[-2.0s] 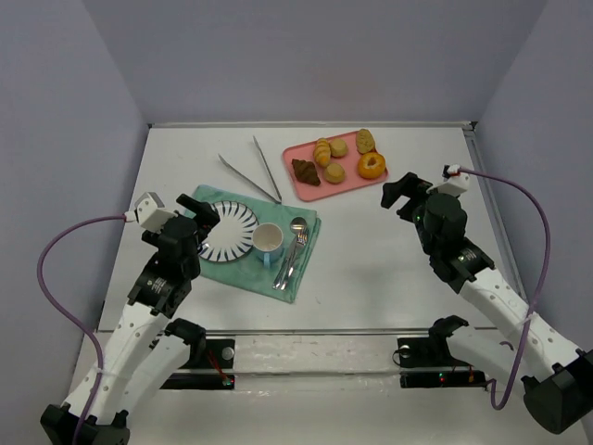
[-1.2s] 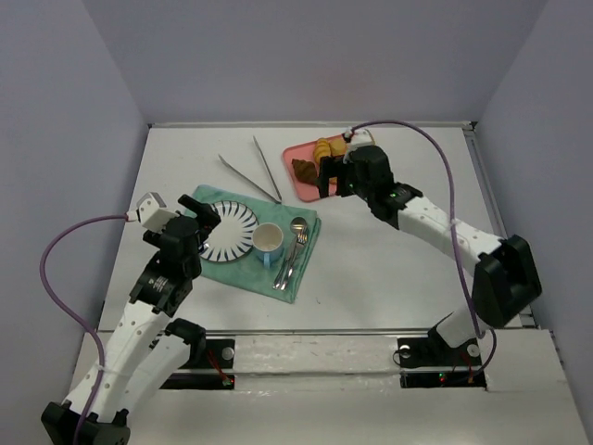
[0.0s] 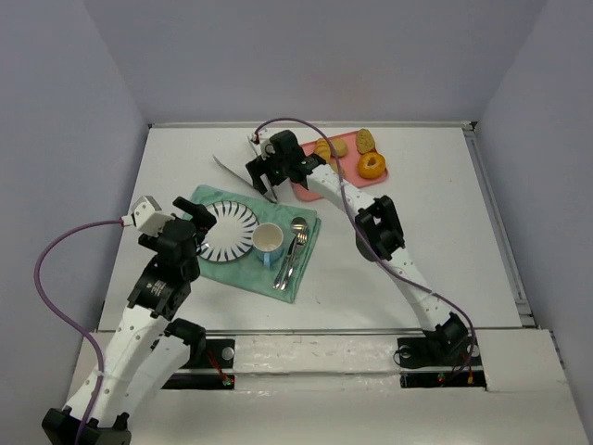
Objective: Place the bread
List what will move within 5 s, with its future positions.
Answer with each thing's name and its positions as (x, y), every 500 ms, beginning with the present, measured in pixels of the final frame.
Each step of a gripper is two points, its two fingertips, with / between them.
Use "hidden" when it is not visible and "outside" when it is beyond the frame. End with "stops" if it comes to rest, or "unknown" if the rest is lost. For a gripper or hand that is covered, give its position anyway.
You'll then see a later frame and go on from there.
metal tongs: (252, 172) (250, 172) (248, 172) (251, 171) (256, 165) (260, 133) (293, 142) (318, 140) (332, 167) (340, 187) (343, 194)
robot's right gripper: (254, 188)/(272, 173) (250, 190)/(268, 175) (253, 195)/(271, 178) (260, 191)/(268, 184) (262, 185)/(266, 181) (267, 139)/(272, 136) (299, 154)/(305, 152) (327, 151)/(333, 149) (340, 181)/(346, 179) (344, 192)/(351, 190) (346, 189)/(358, 187)

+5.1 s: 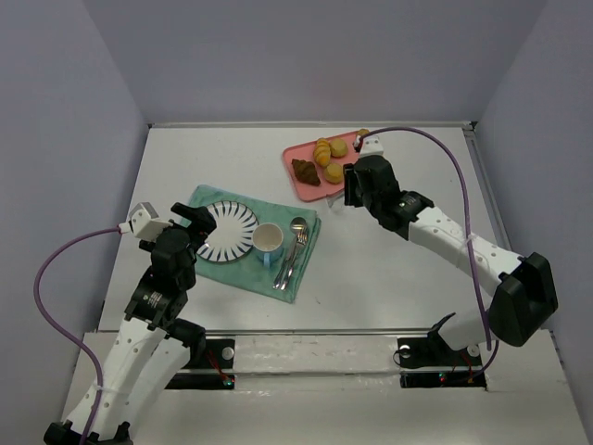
metal tongs: (344, 195) (343, 180) (343, 160) (340, 155) (339, 148) (302, 160) (236, 200) (225, 210) (225, 201) (237, 183) (298, 175)
round bread roll: (335, 173) (335, 173) (335, 173) (336, 173) (337, 166) (297, 180) (232, 224) (227, 234) stops
robot's left gripper: (181, 229)/(204, 207) (181, 229)/(203, 207) (178, 230)/(201, 208) (177, 231)/(199, 209) (176, 232)/(199, 210) (176, 232)/(198, 209) (174, 234)/(195, 211) stops
robot's right gripper: (346, 187)/(358, 185) (341, 153)/(353, 151) (339, 134)/(351, 132) (332, 136)/(346, 134) (338, 132)/(347, 130) (310, 122)/(318, 117) (223, 203)/(228, 195) (211, 203)/(219, 191) (211, 194)/(220, 182) (220, 174)/(229, 165) (299, 136)/(309, 131)

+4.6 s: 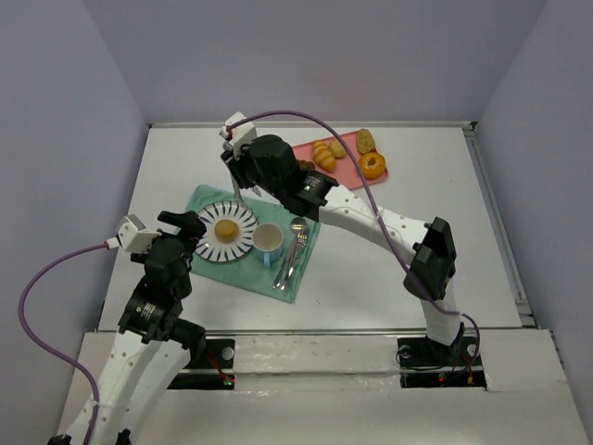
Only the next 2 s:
metal tongs: (242, 178) (318, 175) (359, 213) (371, 246) (373, 251)
robot's right gripper: (230, 164)/(239, 155) (319, 137)/(326, 134) (352, 186)/(358, 183) (352, 228)/(359, 224) (340, 217)/(367, 204)

